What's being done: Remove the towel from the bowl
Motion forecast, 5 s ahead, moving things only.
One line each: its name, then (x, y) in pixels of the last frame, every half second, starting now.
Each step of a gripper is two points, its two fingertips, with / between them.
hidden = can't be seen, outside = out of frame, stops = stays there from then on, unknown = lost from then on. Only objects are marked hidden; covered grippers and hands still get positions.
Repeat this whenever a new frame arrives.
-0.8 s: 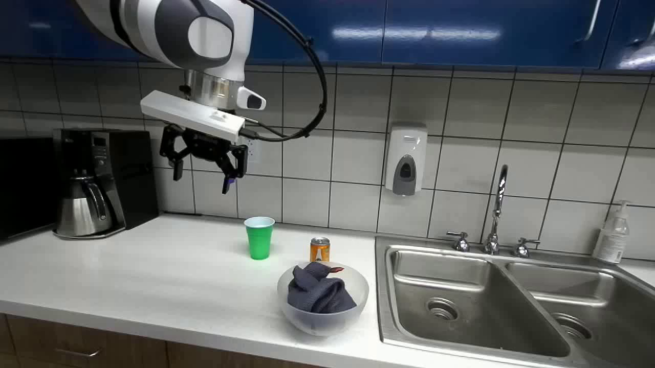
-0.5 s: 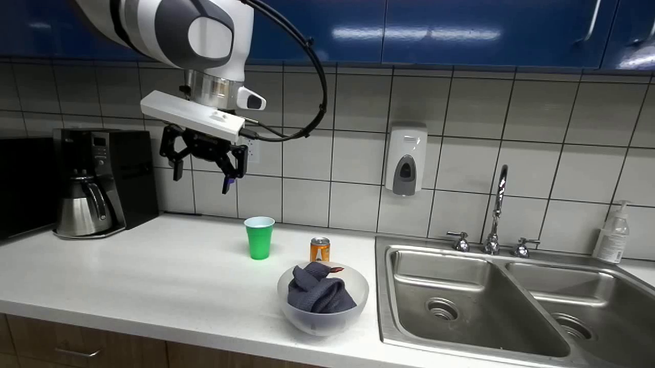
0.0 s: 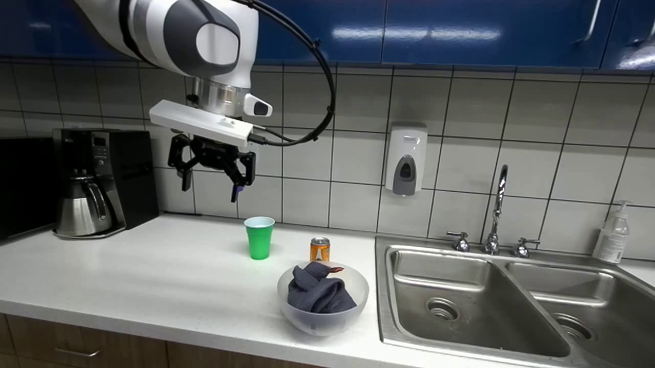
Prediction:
dark grey towel: (319, 292) (319, 292) (319, 292) (319, 292) (319, 292) (320, 293) (320, 293) (320, 293) (319, 291) (313, 280) (308, 270)
gripper: (233, 199)/(188, 190) (262, 212)/(216, 206) (304, 230)/(258, 225) (340, 264)/(294, 258) (345, 278)/(303, 274) (352, 289)/(312, 285) (364, 296)/(324, 291) (348, 300)/(319, 295) (329, 301)/(323, 300) (320, 286)/(318, 286) (308, 243)/(305, 243)

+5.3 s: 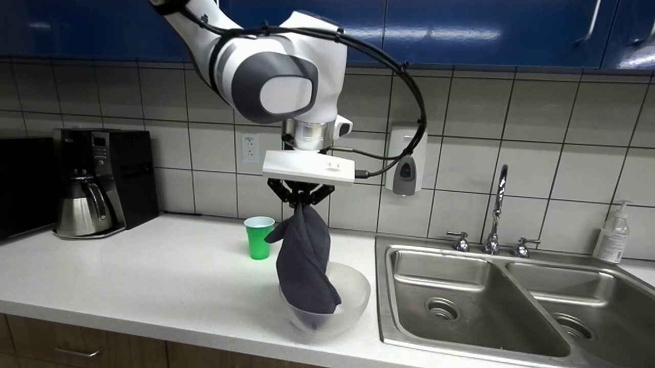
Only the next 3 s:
dark grey towel: (304, 263) (285, 232) (249, 220) (223, 240) (222, 277) (221, 297) (221, 297)
gripper: (300, 217)/(298, 217) (282, 179)/(280, 179) (247, 169)/(245, 169) (220, 192)/(217, 192) (218, 229)/(214, 229) (227, 237)/(200, 238) (225, 219)/(182, 220)

